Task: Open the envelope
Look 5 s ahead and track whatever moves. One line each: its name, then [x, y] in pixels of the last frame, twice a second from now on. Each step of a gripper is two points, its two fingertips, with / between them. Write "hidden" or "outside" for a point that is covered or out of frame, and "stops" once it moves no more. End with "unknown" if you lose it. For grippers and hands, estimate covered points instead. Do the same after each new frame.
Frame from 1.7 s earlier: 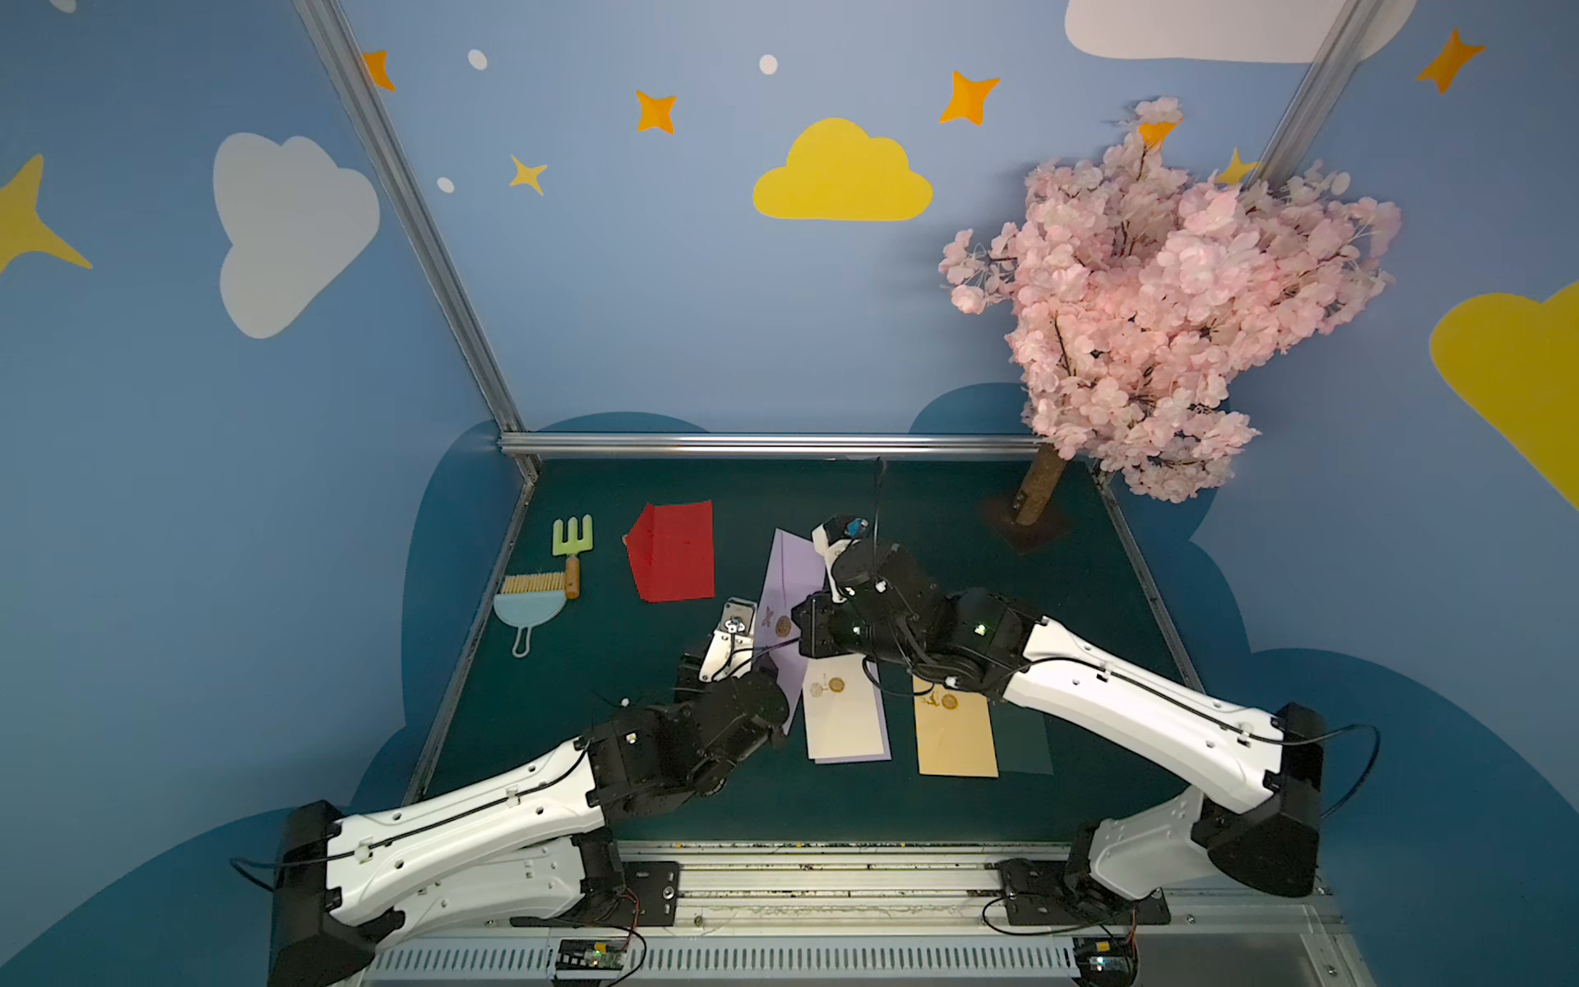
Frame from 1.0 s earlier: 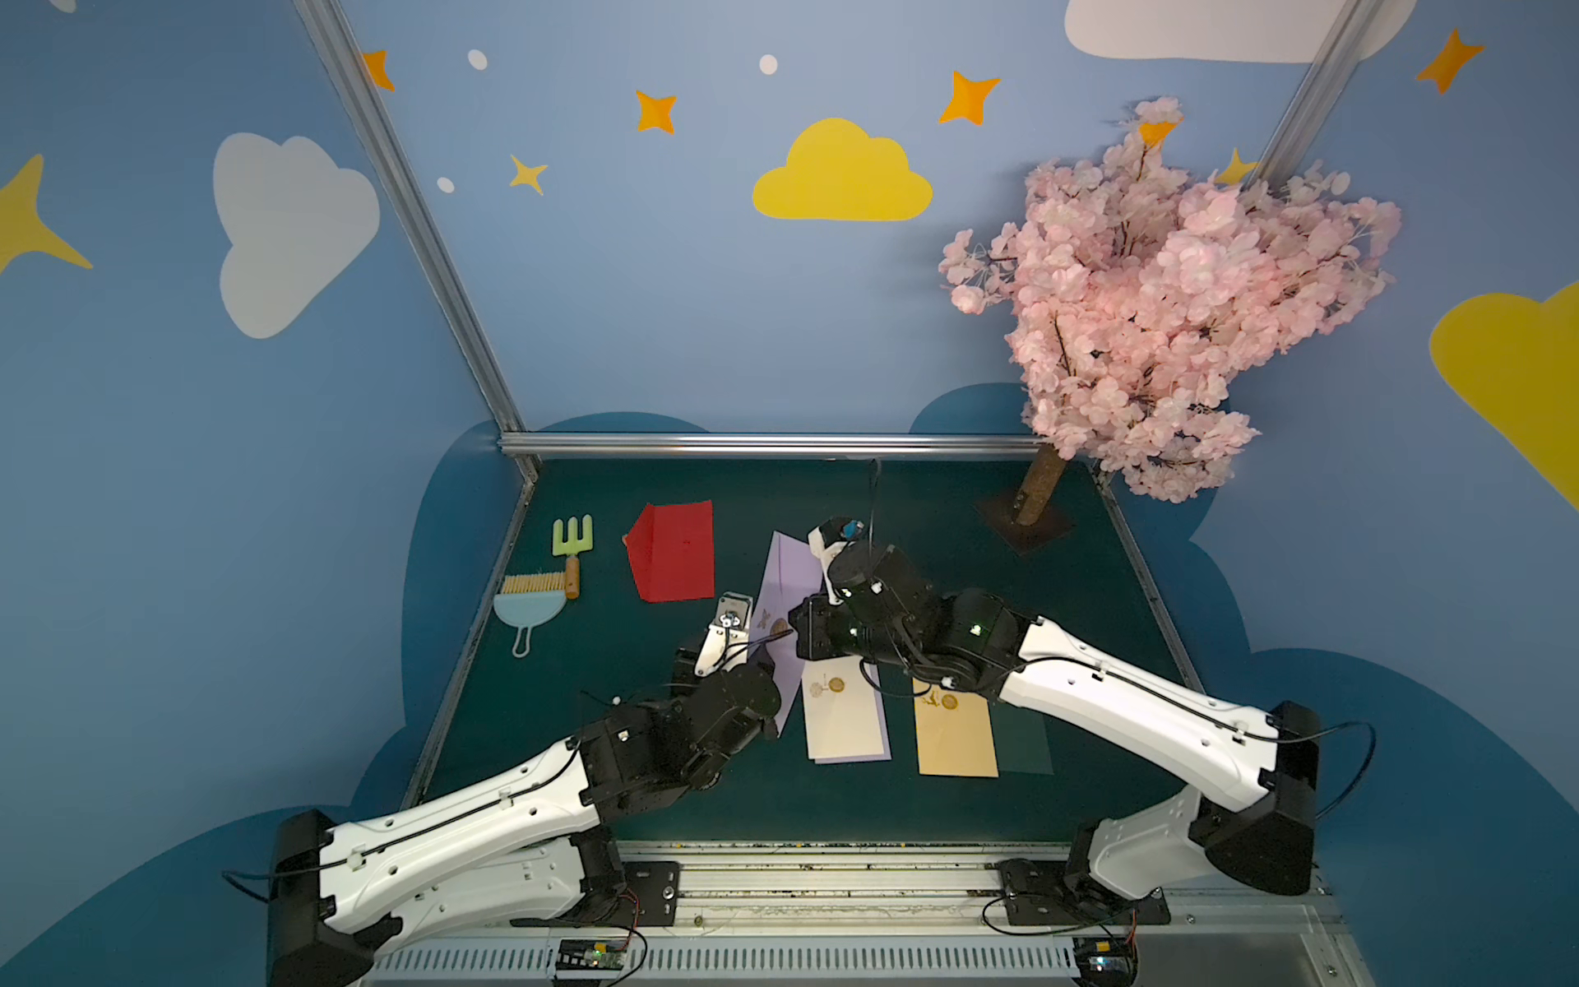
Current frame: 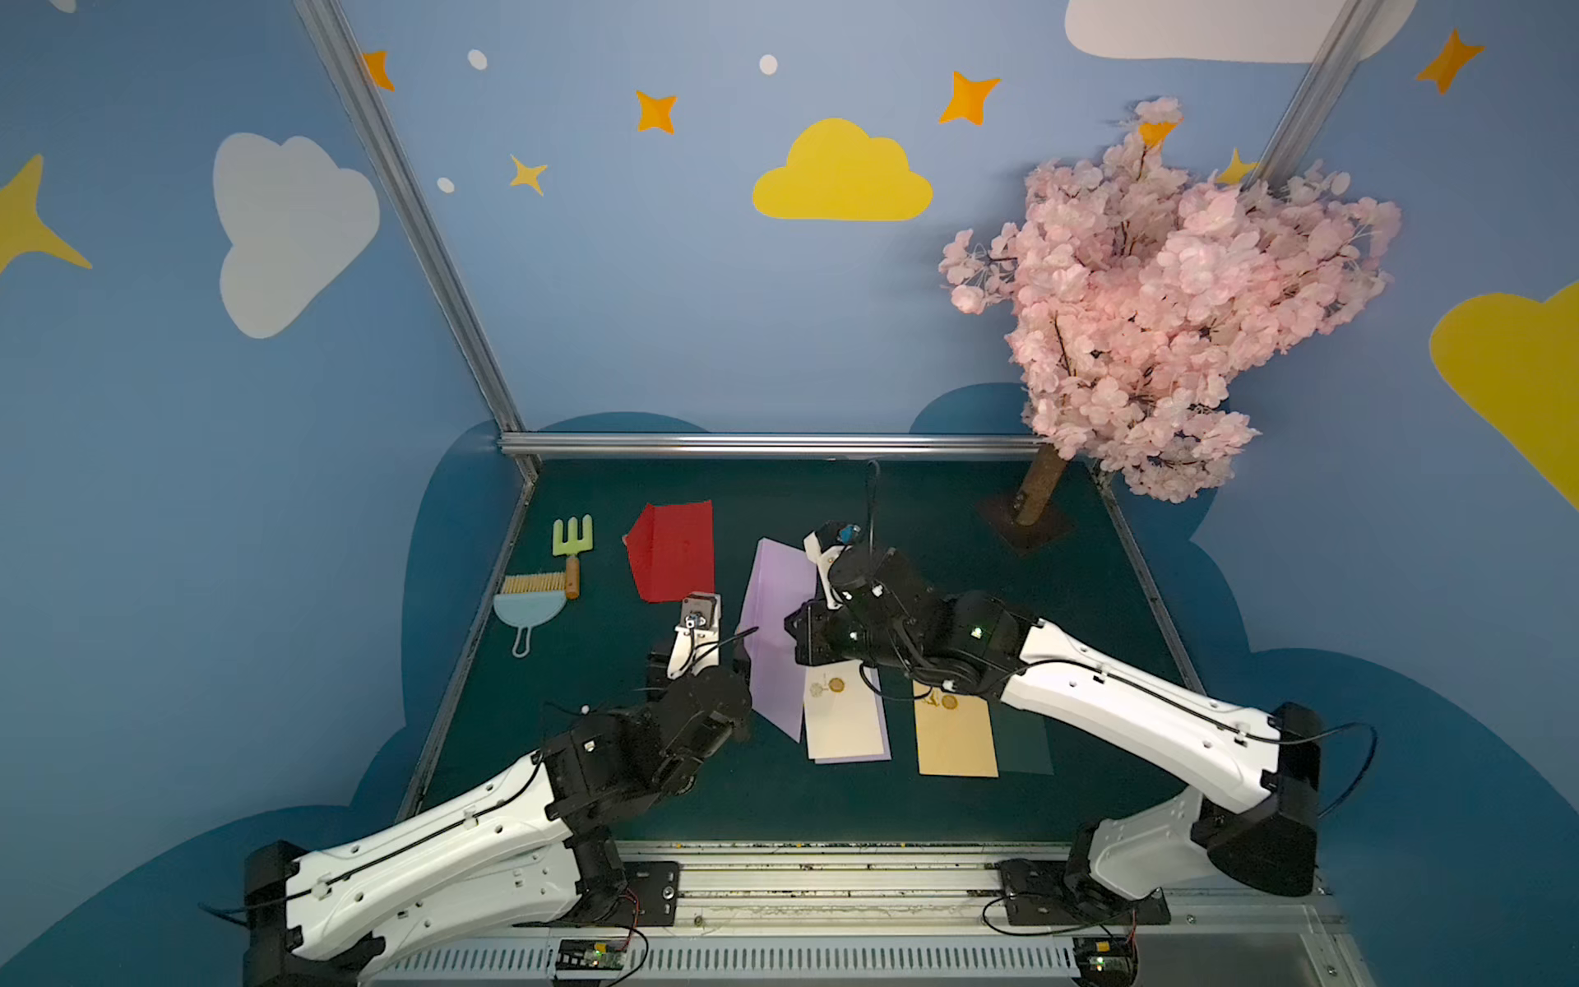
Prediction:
lilac envelope with gold seal: [777, 639] [749, 649] [731, 650] [740, 633] [763, 622] [769, 642] [776, 646] [778, 638] [770, 628] [760, 601] [757, 535]
left gripper: [745, 661]/[743, 671] [705, 663]/[707, 678] [692, 665]/[698, 681] [696, 666]/[700, 682] [713, 674]/[710, 688] [743, 680]/[739, 689] [740, 667]/[738, 674] [736, 658]/[733, 665] [736, 650]/[734, 657] [732, 618]/[732, 623] [740, 538]/[740, 543]
right gripper: [785, 622]/[789, 629] [756, 637]/[761, 643] [732, 645]/[737, 650] [747, 627]/[751, 632] [791, 605]/[793, 610] [800, 622]/[802, 628] [806, 626]/[808, 633] [807, 620]/[811, 628] [803, 624]/[811, 631] [825, 629]/[835, 637] [856, 664]/[866, 679]

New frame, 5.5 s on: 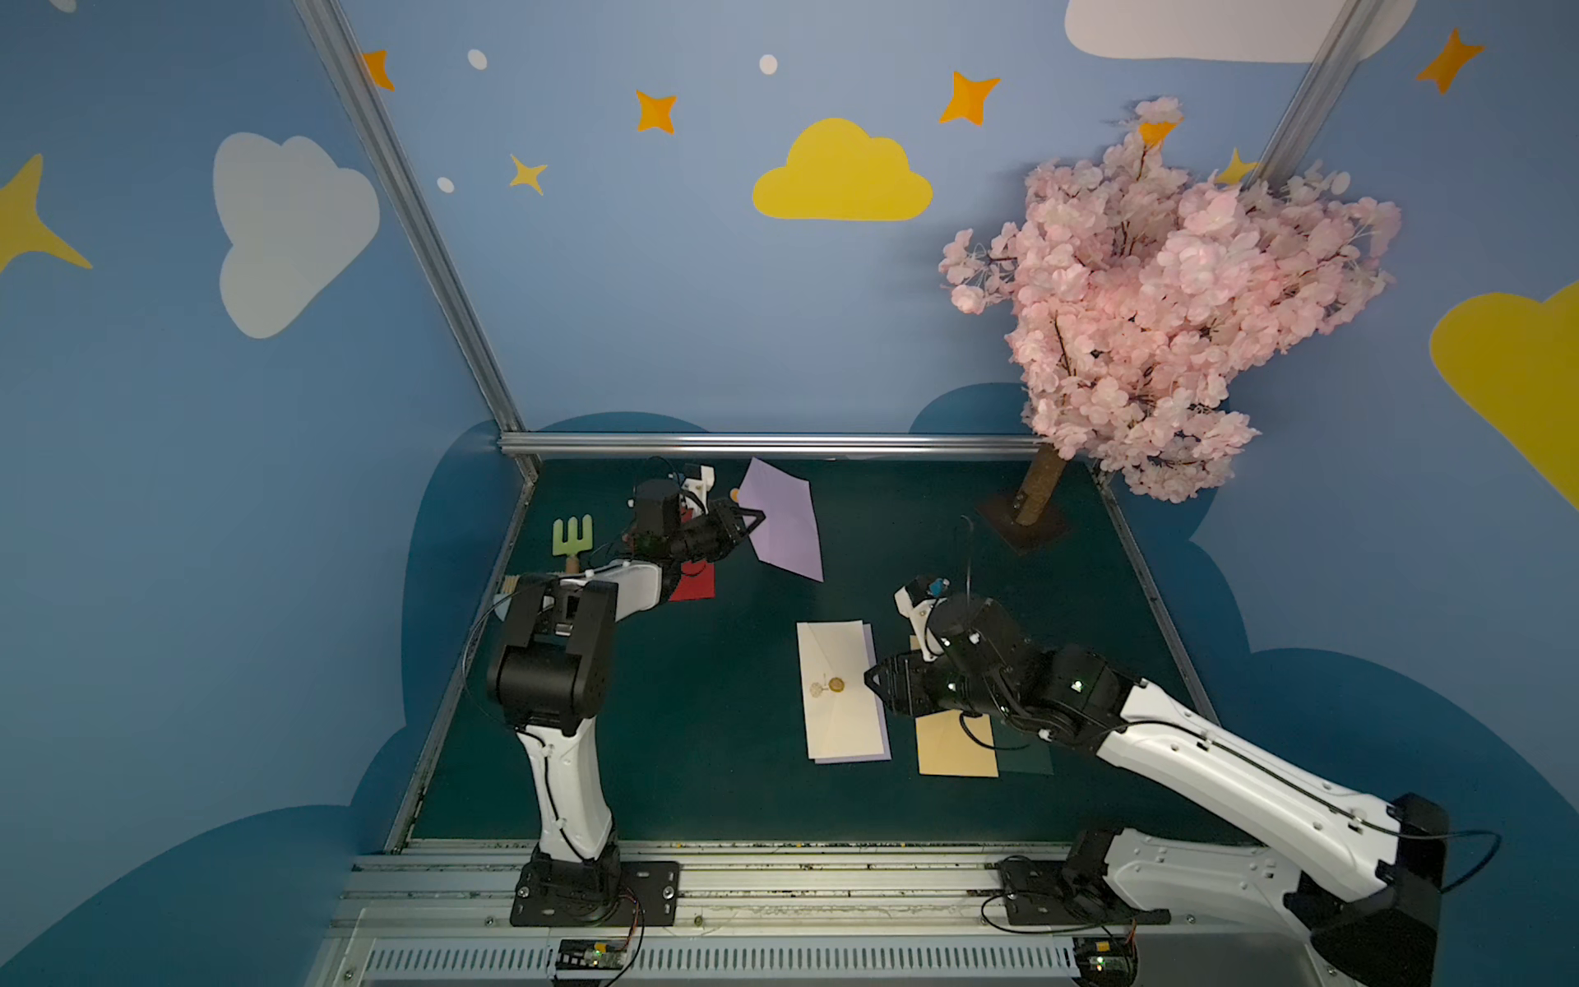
lilac envelope with gold seal: [780, 521] [785, 533] [787, 545] stops
left gripper: [765, 513]/[762, 518] [766, 529]/[765, 534] [765, 542]/[765, 547] [759, 548]/[757, 555] [748, 531]/[744, 544] [757, 554]/[751, 571] [771, 611]/[763, 628] [778, 667]/[769, 685] [787, 681]/[777, 696] [808, 667]/[798, 681] [821, 653]/[813, 666]
right gripper: [864, 674]/[873, 688] [866, 676]/[876, 691] [865, 676]/[874, 691] [864, 676]/[873, 691] [862, 681]/[872, 695] [857, 686]/[867, 701] [850, 690]/[860, 702] [845, 693]/[855, 701] [834, 696]/[844, 703] stops

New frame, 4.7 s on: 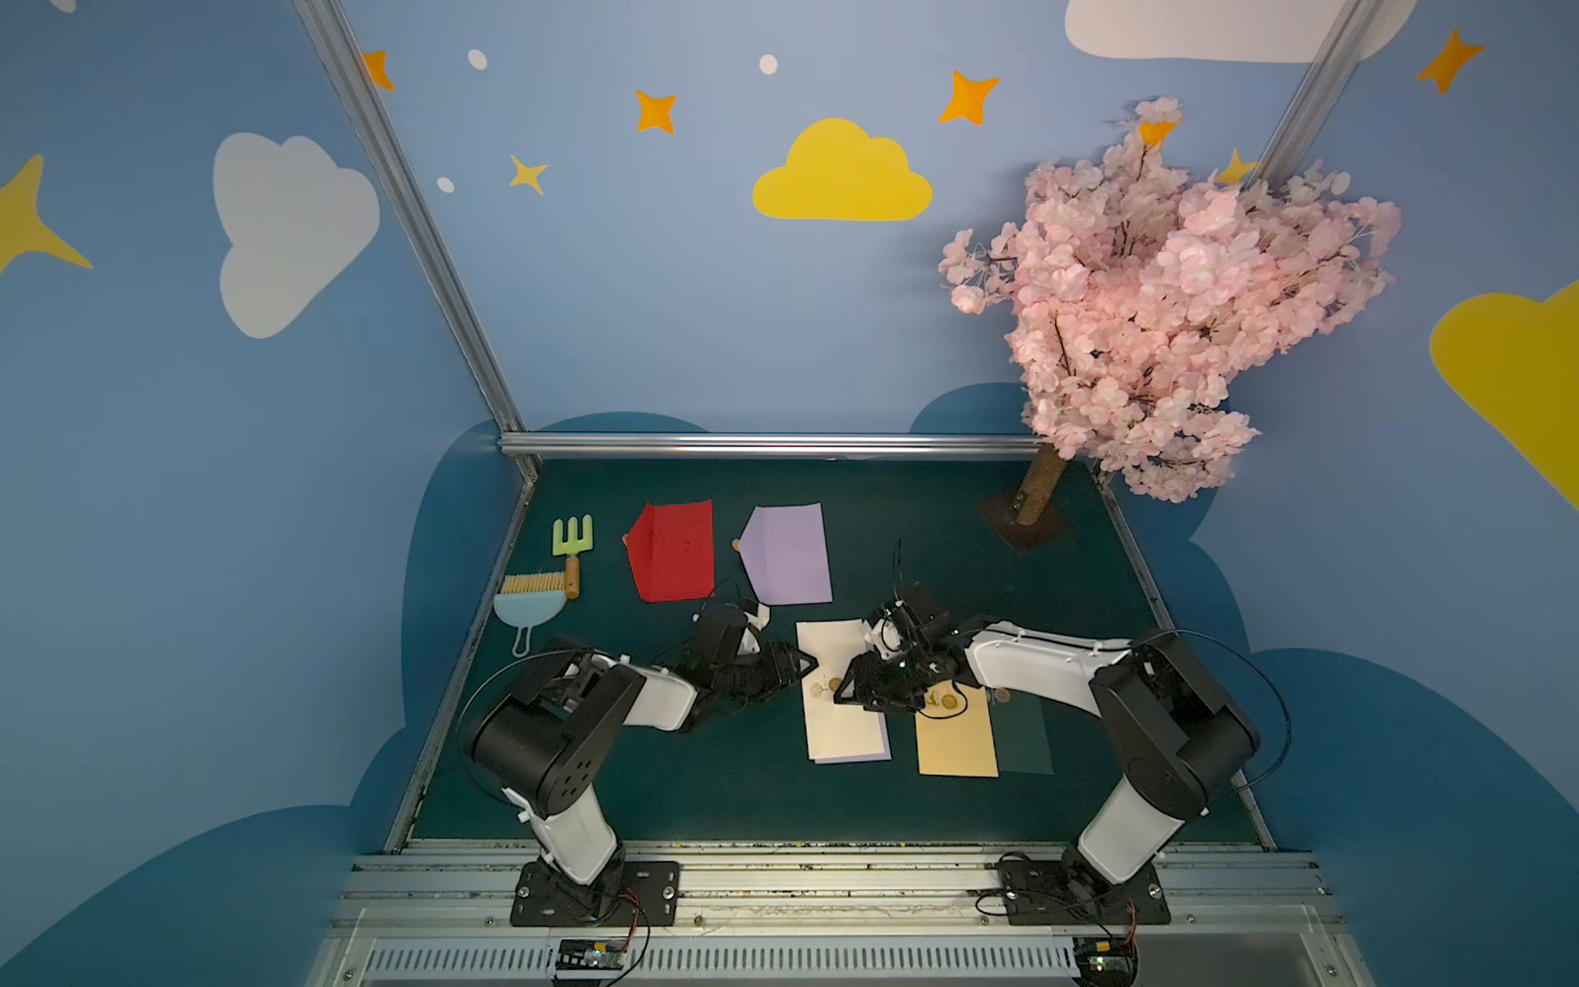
right gripper: [834, 696]/[844, 703] [832, 696]/[841, 703] [829, 696]/[839, 703] [829, 696]/[839, 703] [829, 699]/[839, 705] [835, 701]/[845, 706] [840, 704]/[850, 709] [835, 706]/[845, 711] [822, 706]/[831, 710] [807, 706]/[814, 708] [799, 706]/[807, 708]

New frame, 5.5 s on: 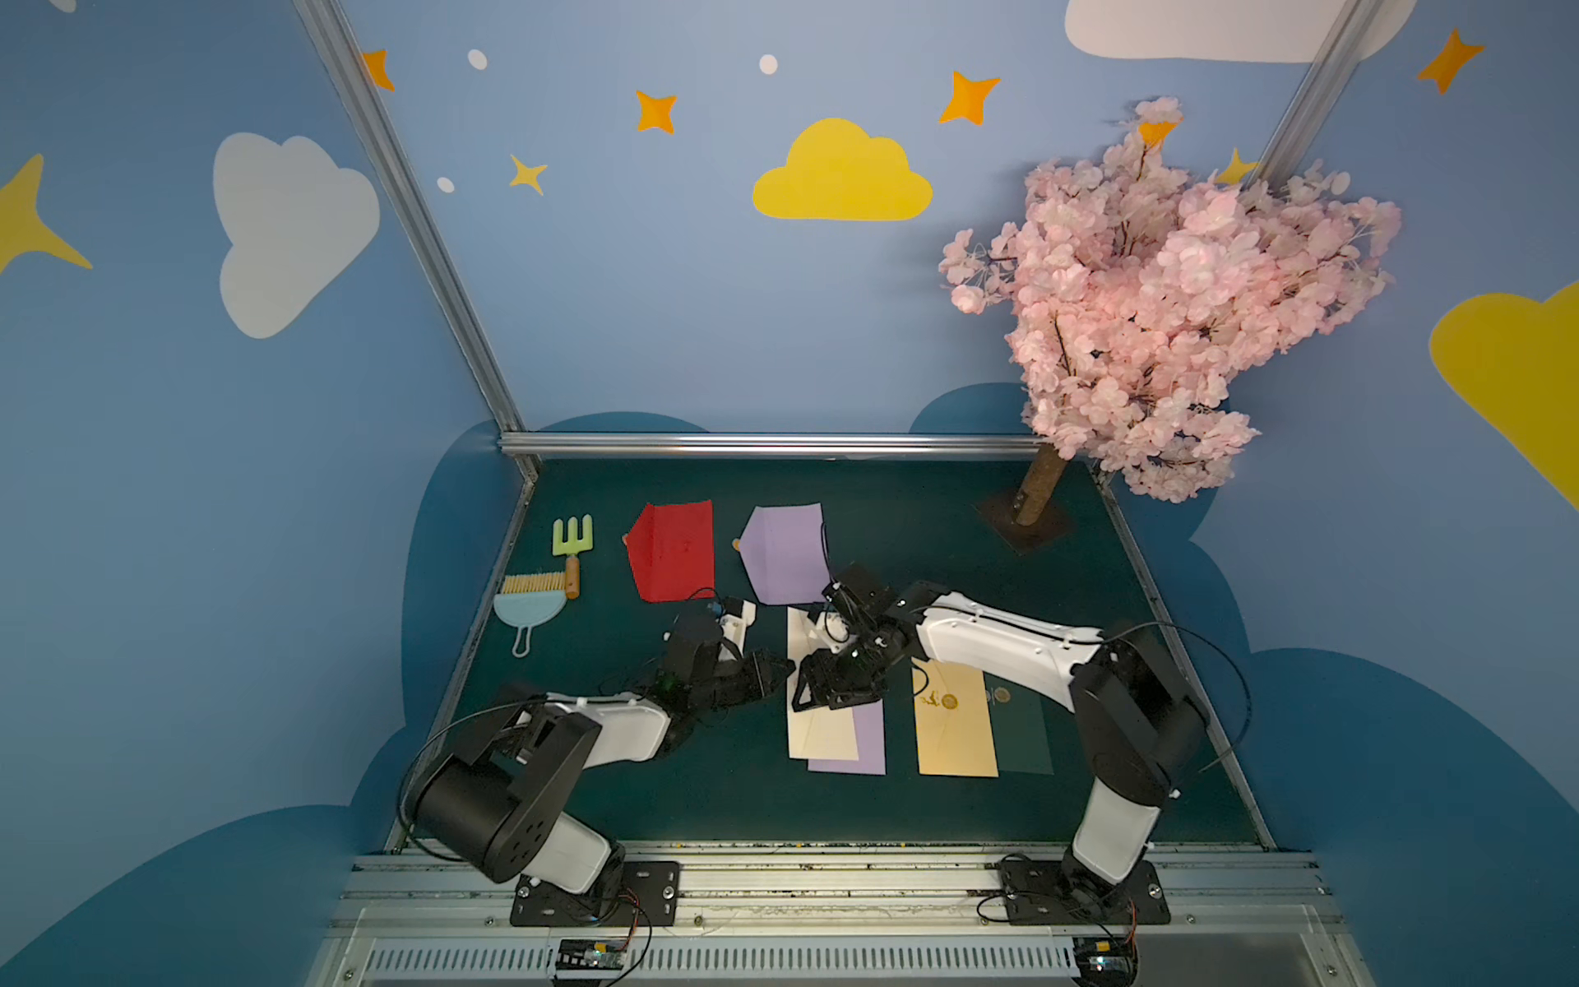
cream envelope with gold seal: [822, 683] [797, 660] [796, 654] [799, 650] [797, 649] [811, 647] [812, 642] [804, 644] [803, 648] stops
left gripper: [794, 664]/[794, 671] [770, 643]/[768, 648] [763, 637]/[760, 644] [762, 633]/[760, 640] [756, 630]/[756, 637] [745, 639]/[743, 652] [775, 683]/[767, 698] [797, 683]/[789, 698] [800, 676]/[793, 689] [793, 671]/[787, 682] [781, 667]/[776, 677]
right gripper: [792, 706]/[799, 708] [823, 659]/[830, 665] [825, 636]/[828, 643] [810, 624]/[813, 631] [801, 622]/[803, 629] [811, 618]/[814, 625] [812, 612]/[814, 619] [799, 617]/[804, 624] stops

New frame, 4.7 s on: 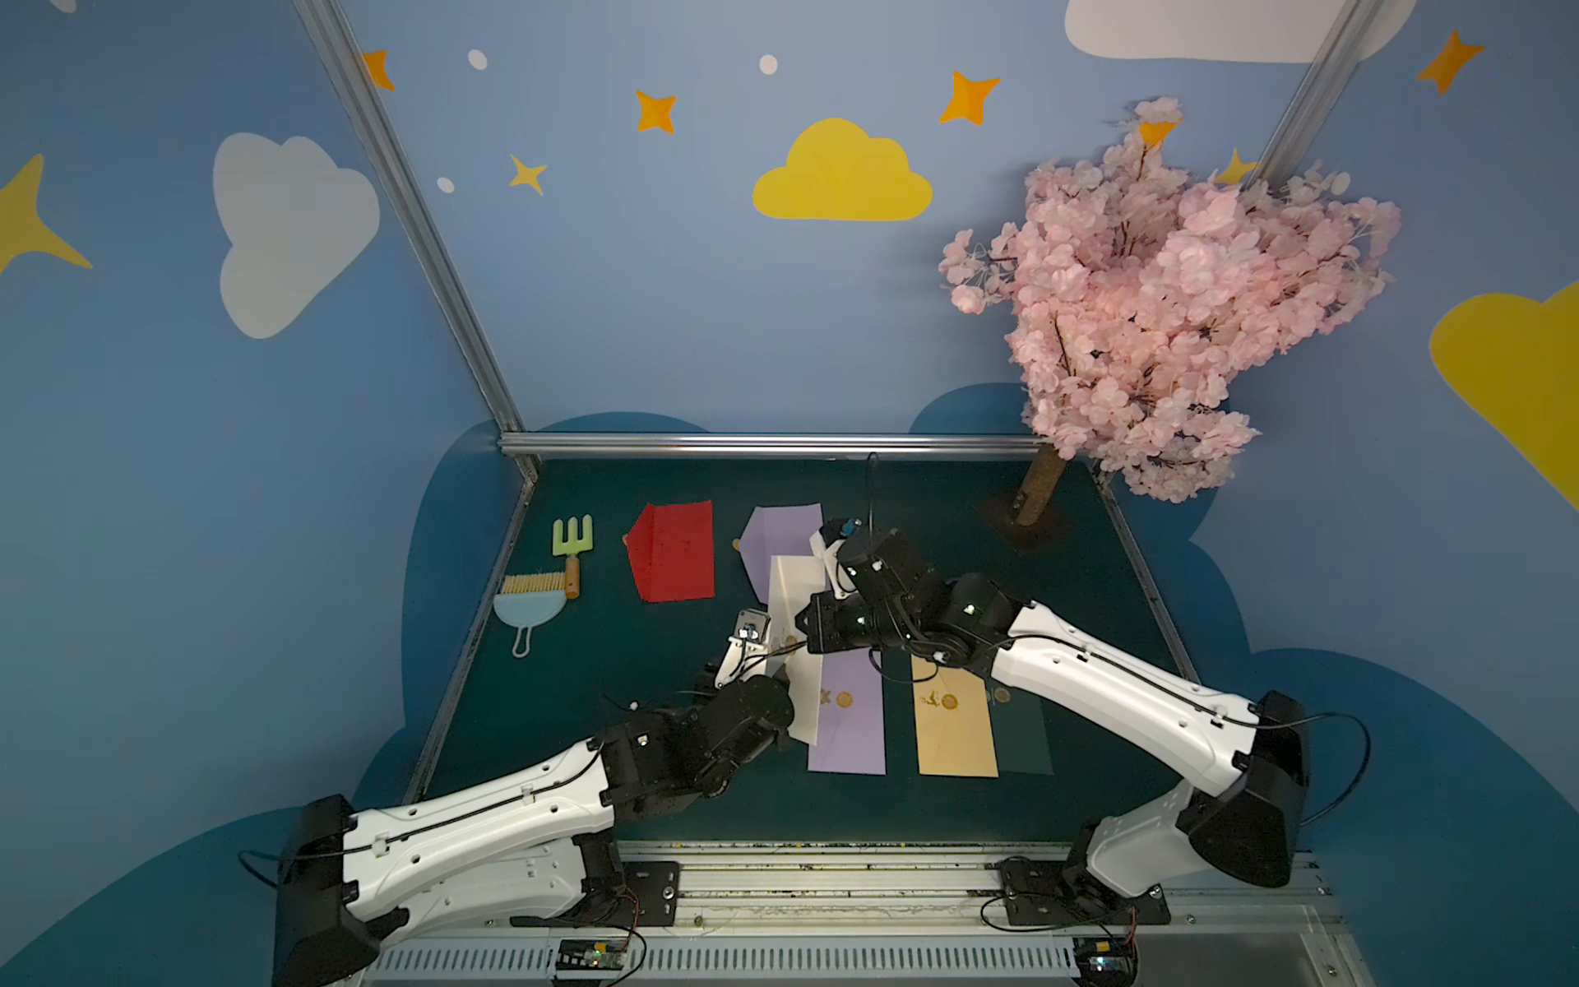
cream envelope with gold seal: [794, 649] [794, 654] [789, 636] [781, 624] [771, 633] [767, 637] stops
left gripper: [787, 669]/[782, 679] [777, 666]/[772, 676] [782, 670]/[778, 680] [780, 670]/[775, 679] [767, 669]/[762, 679] [754, 671]/[749, 681] [749, 669]/[744, 679] stops
right gripper: [794, 619]/[799, 627] [792, 627]/[797, 634] [785, 611]/[790, 618] [776, 601]/[781, 609] [765, 608]/[770, 615] [764, 612]/[769, 620] stops

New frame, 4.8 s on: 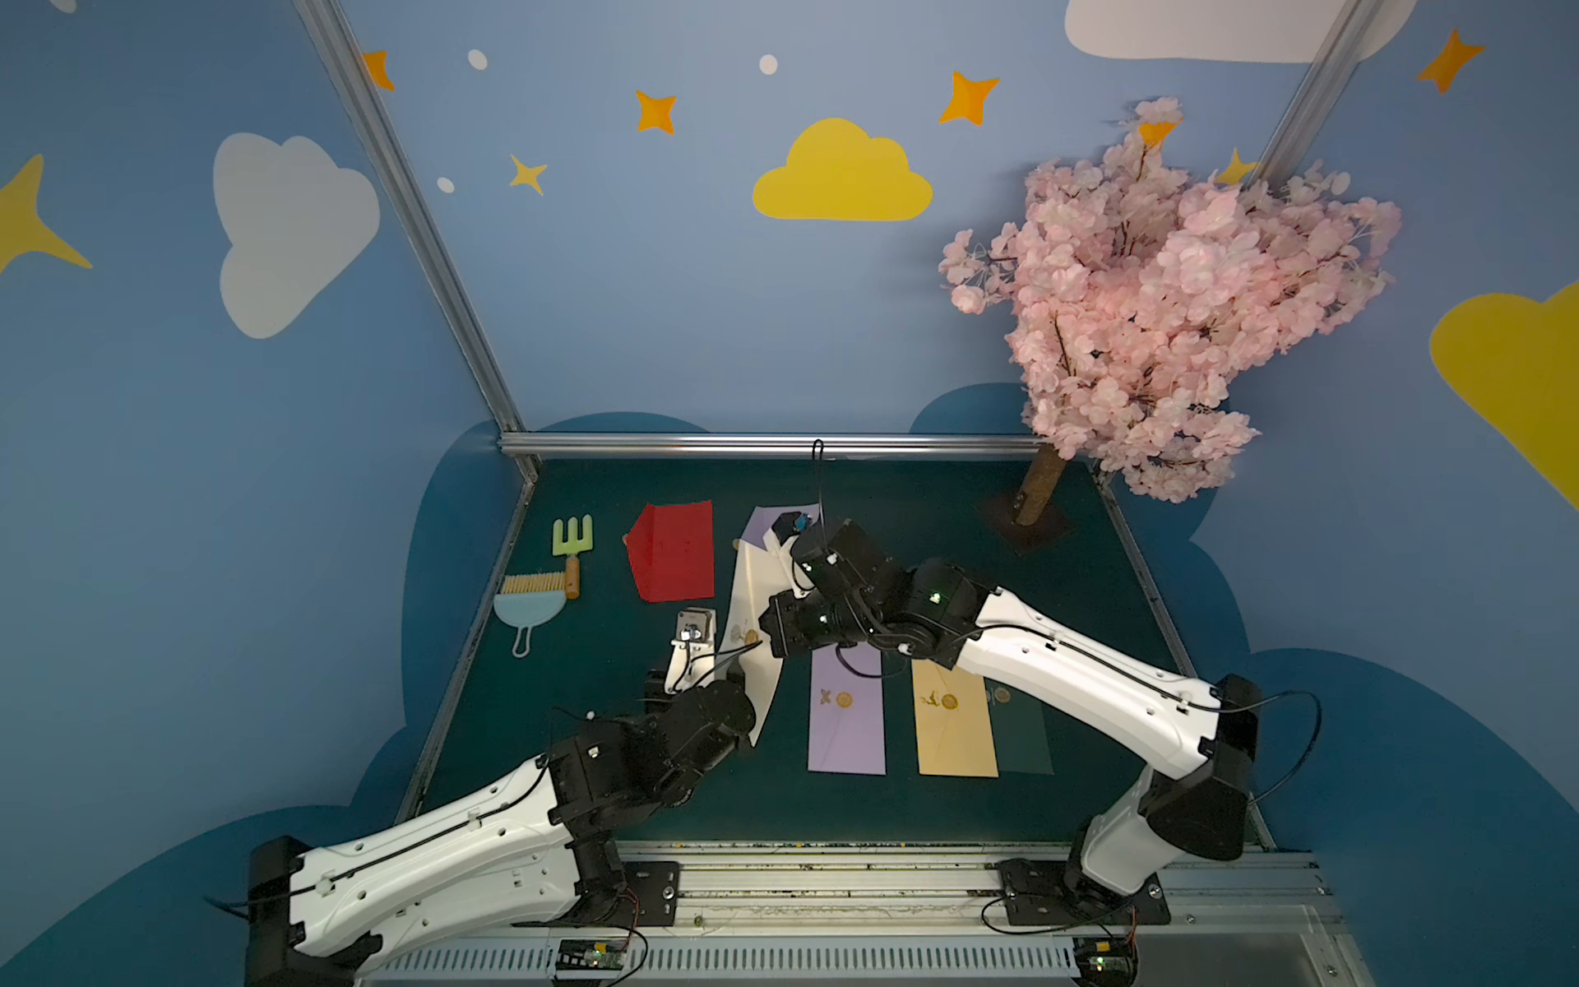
left gripper: [740, 669]/[735, 679] [740, 669]/[735, 679] [740, 669]/[735, 679] [740, 666]/[735, 676] [736, 664]/[731, 674] [734, 664]/[729, 674] [733, 664]/[728, 674] [735, 664]/[730, 674] [737, 664]/[732, 674] [734, 663]/[730, 674] [705, 659]/[705, 674]

